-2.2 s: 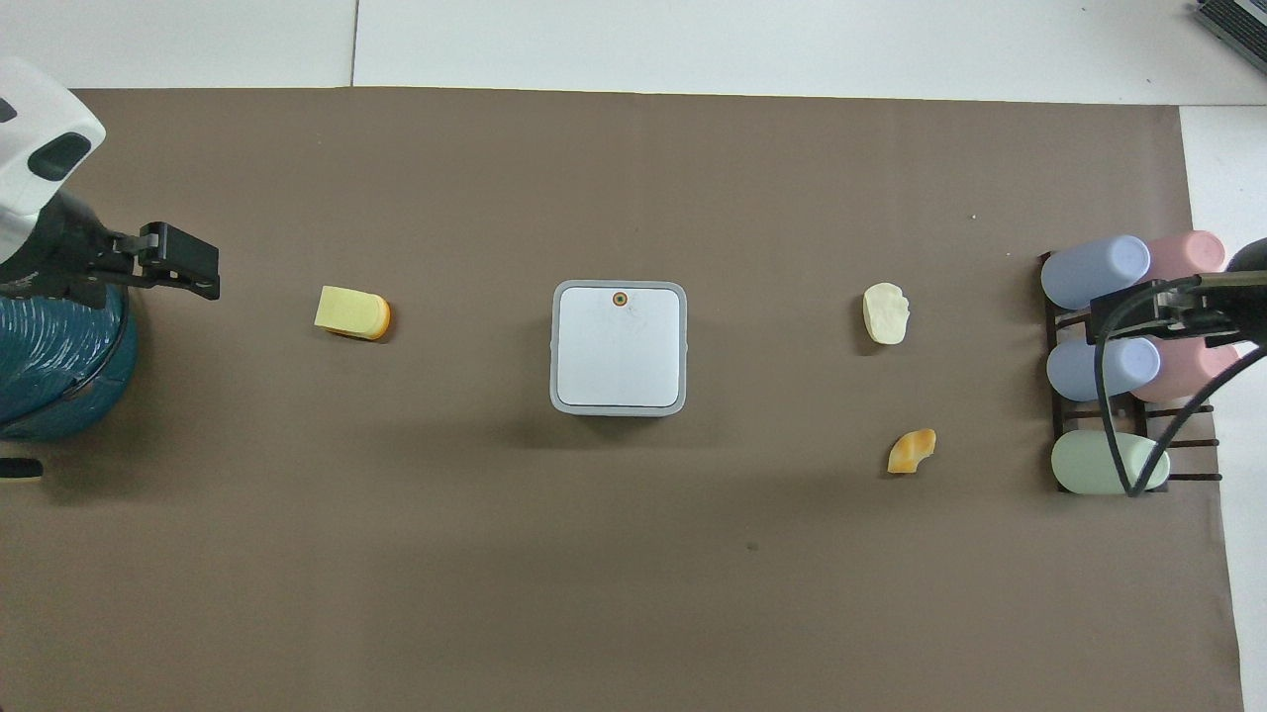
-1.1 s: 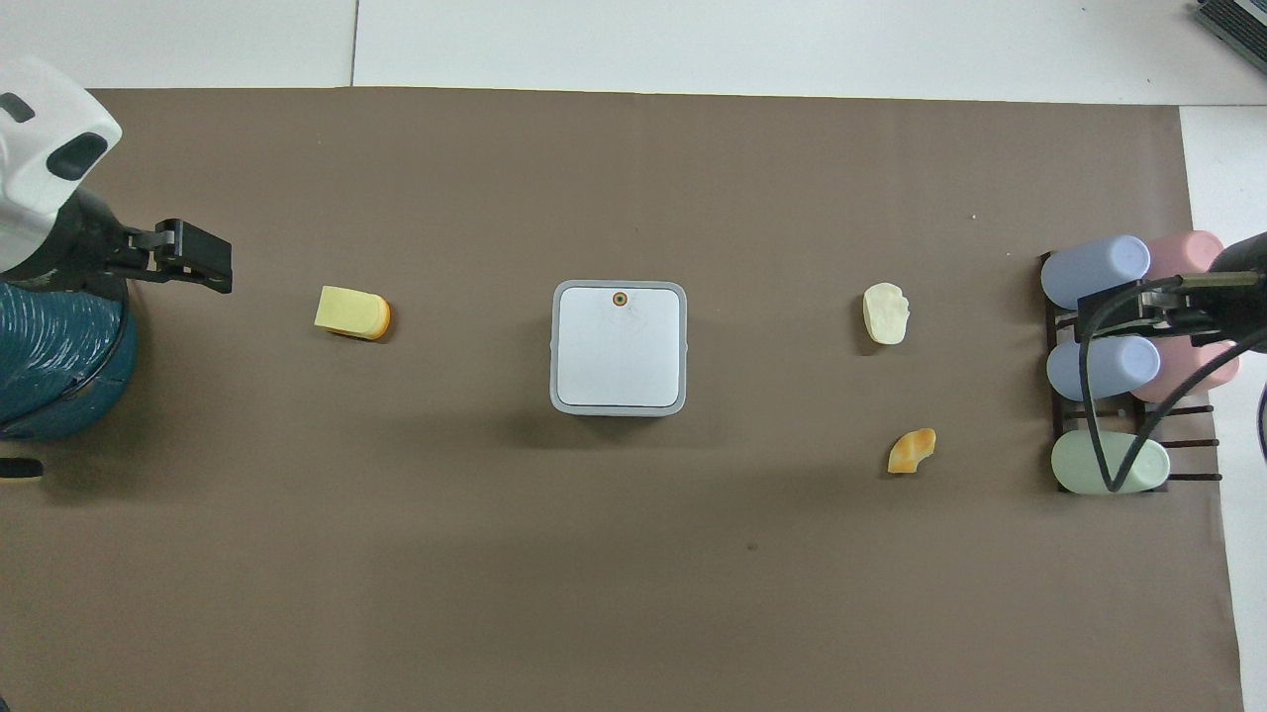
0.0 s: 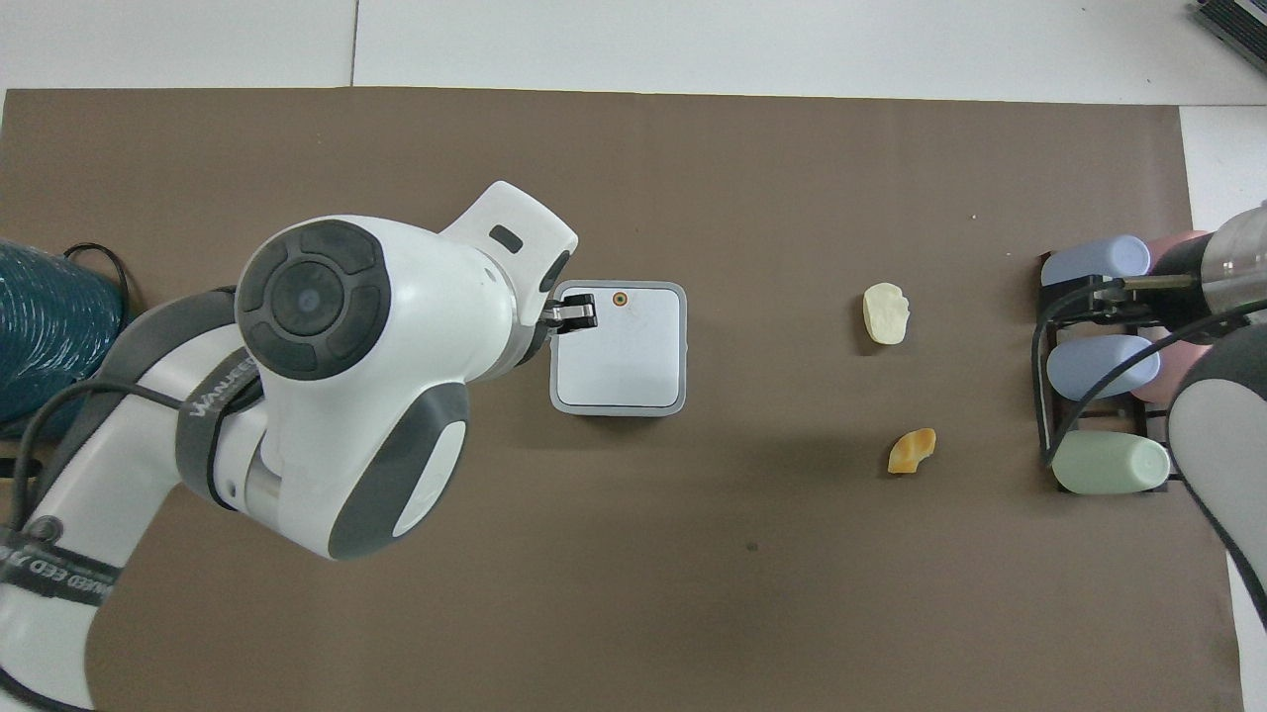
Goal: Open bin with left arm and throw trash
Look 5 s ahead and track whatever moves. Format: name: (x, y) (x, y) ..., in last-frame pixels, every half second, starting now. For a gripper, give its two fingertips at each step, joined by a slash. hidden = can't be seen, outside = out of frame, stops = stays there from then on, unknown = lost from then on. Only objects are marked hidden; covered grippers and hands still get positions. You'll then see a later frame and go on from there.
white bin lid: (620, 346) (620, 346) (620, 346) (620, 346) (620, 353) (620, 377) (620, 389) stops
pale cream food scrap: (885, 312) (885, 312) (886, 312) (892, 307) (897, 299) (868, 303) (714, 308) (627, 327) stops
robot's left gripper: (554, 320)/(553, 320) (606, 308)/(604, 309) (626, 330)/(625, 330) (624, 336)/(624, 336) (623, 336)/(622, 336) (534, 295)/(532, 296) (435, 296)/(401, 304) (359, 313)/(288, 318) (375, 310)/(308, 313) (382, 307)/(318, 311) (361, 305)/(349, 306)
robot's right gripper: (1141, 314)/(1042, 312) (1007, 273)/(928, 273) (922, 289)/(855, 296) (897, 309)/(870, 313) (900, 293)/(889, 294) (862, 292)/(852, 290) (709, 295)/(700, 291) (630, 315)/(623, 310) (651, 322)/(601, 287) (645, 326)/(582, 286) (859, 279)/(784, 254)

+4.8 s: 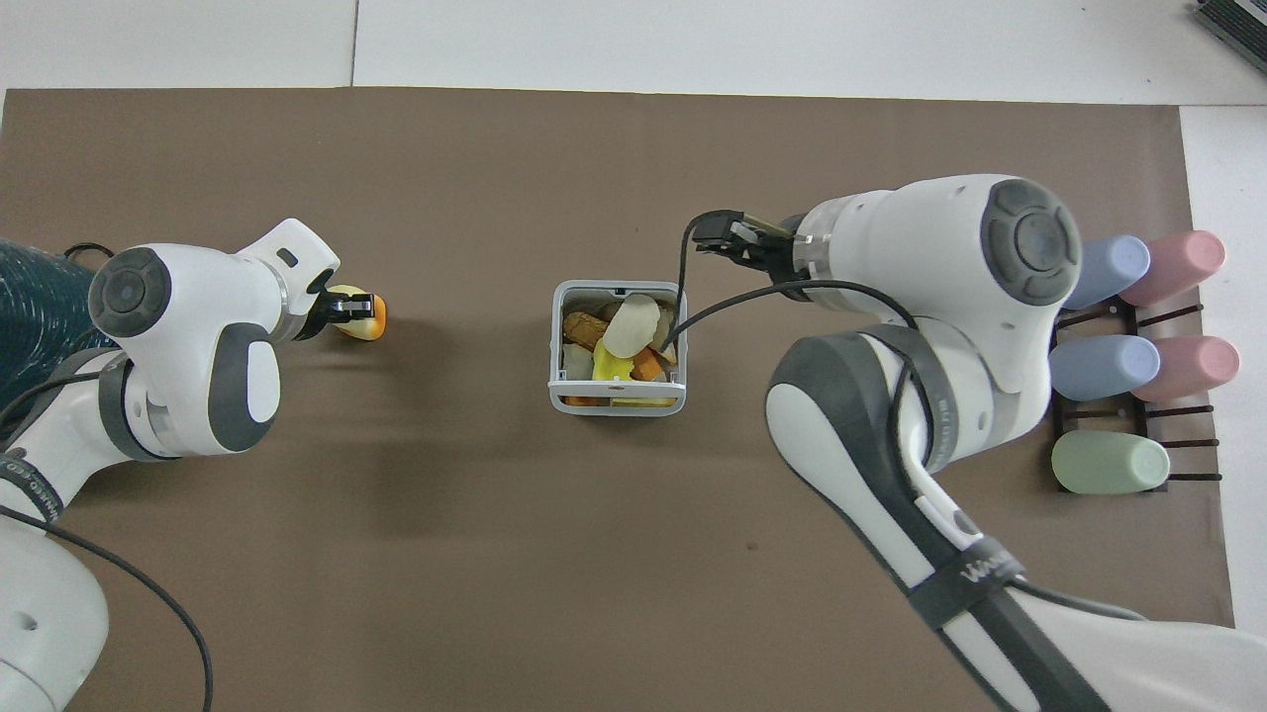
yellow bread wedge: (358, 312) (356, 303) (341, 299) (308, 304) (273, 299) (268, 299) (277, 299) (285, 299) (316, 282) (460, 267) (565, 309)
small orange bread crust: hidden (911, 451) (911, 451) (911, 451) (911, 450) (898, 423) (822, 345) (671, 330) (592, 324) stops
robot's left gripper: (368, 307)/(340, 308) (356, 294)/(349, 295) (349, 292)/(341, 292) (307, 293)/(298, 293) (268, 288)/(258, 287) (265, 287)/(255, 287) (276, 287)/(266, 287) (282, 287)/(272, 287) (307, 275)/(297, 275) (452, 248)/(443, 251) (564, 287)/(555, 291)
robot's right gripper: (772, 278)/(703, 243) (932, 323)/(856, 310) (974, 426)/(901, 410) (956, 456)/(893, 429) (928, 472)/(884, 454) (901, 433)/(895, 430) (818, 322)/(814, 319) (653, 289)/(650, 285) (609, 334)/(584, 294) (715, 301)/(658, 248) (884, 269)/(804, 244)

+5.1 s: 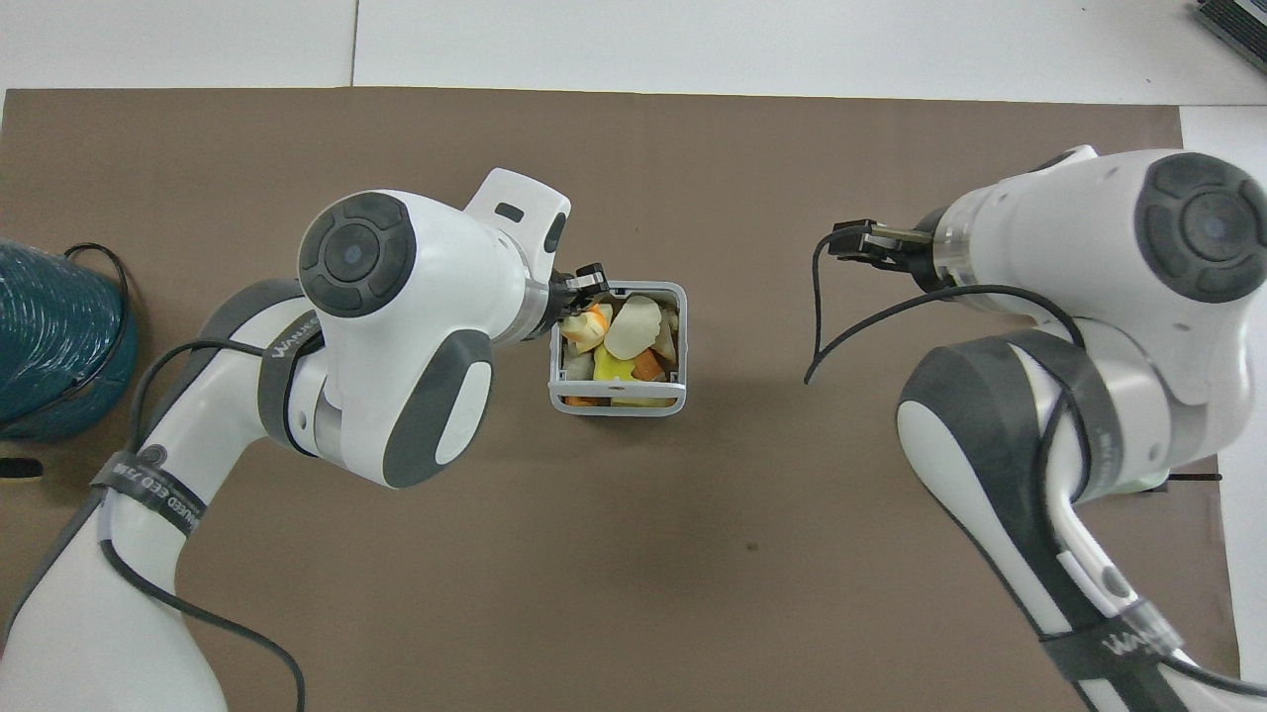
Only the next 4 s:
yellow bread wedge: (586, 322) (610, 346) (605, 352) (600, 351) stops
robot's left gripper: (576, 303)/(567, 306) (613, 338)/(600, 343) (636, 324)/(567, 351) (652, 314)/(578, 346) (654, 309)/(580, 341) (526, 265)/(446, 300) (302, 260)/(205, 272) (197, 276)/(89, 284) (190, 276)/(79, 284)
robot's right gripper: (928, 269)/(844, 249) (1063, 298)/(964, 284) (1192, 321)/(1082, 309) (1187, 335)/(1078, 322) stops

